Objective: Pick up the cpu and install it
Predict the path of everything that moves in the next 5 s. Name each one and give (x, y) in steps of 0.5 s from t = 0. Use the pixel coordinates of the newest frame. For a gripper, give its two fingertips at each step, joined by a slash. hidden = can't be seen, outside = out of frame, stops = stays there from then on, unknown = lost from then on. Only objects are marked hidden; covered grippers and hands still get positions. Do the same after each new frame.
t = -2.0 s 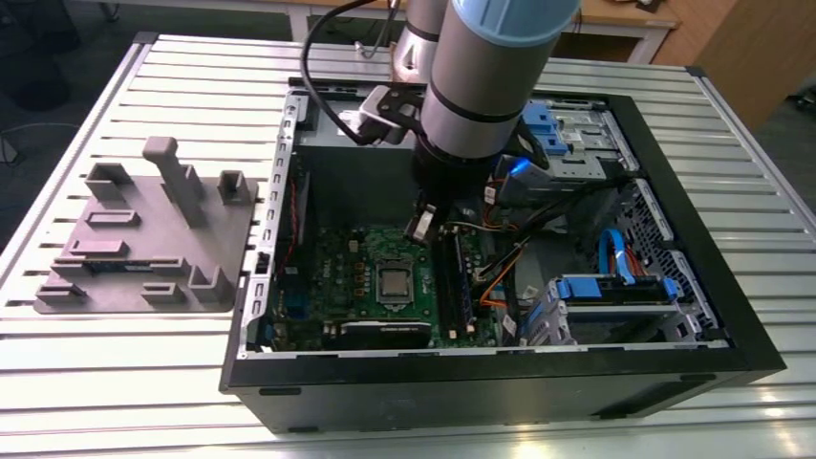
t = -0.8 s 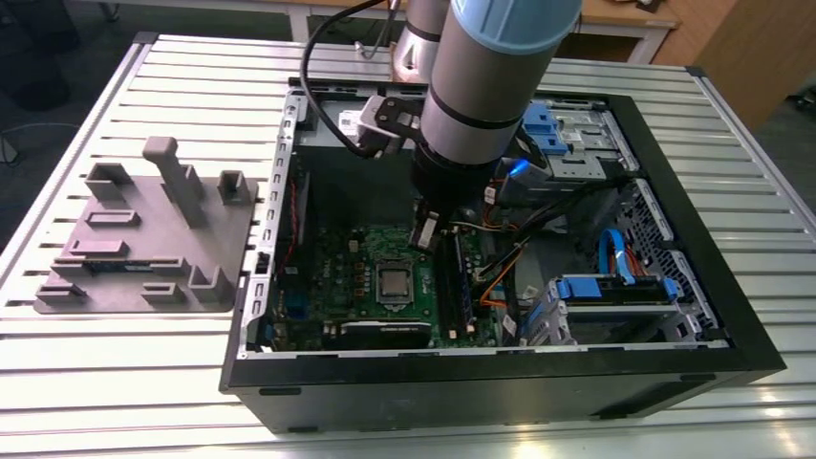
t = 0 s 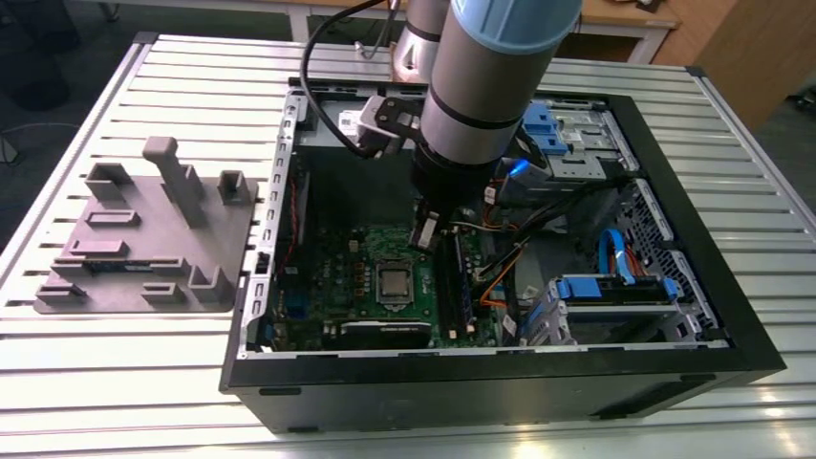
gripper: (424, 243)/(424, 244) (424, 244)/(424, 245) (423, 245)/(423, 246) (423, 248)/(423, 248) (423, 250)/(423, 250) (423, 251)/(423, 252) (423, 255)/(423, 255) (423, 259)/(423, 260) (423, 265)/(423, 265) (423, 270)/(423, 270) (422, 275)/(422, 276)

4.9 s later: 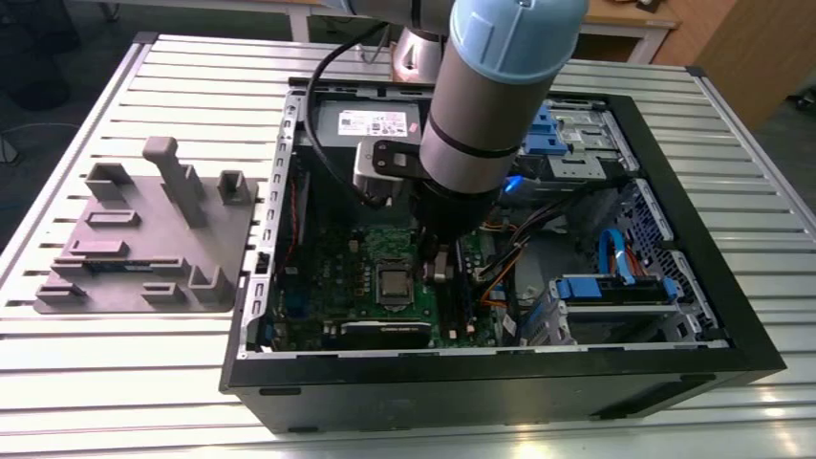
metal CPU socket lever: (414, 263) (414, 267) (415, 271) (415, 274) stops
gripper: (422, 274)/(422, 274) (422, 280)/(422, 280) (422, 284)/(422, 285) (422, 289)/(422, 289) stops

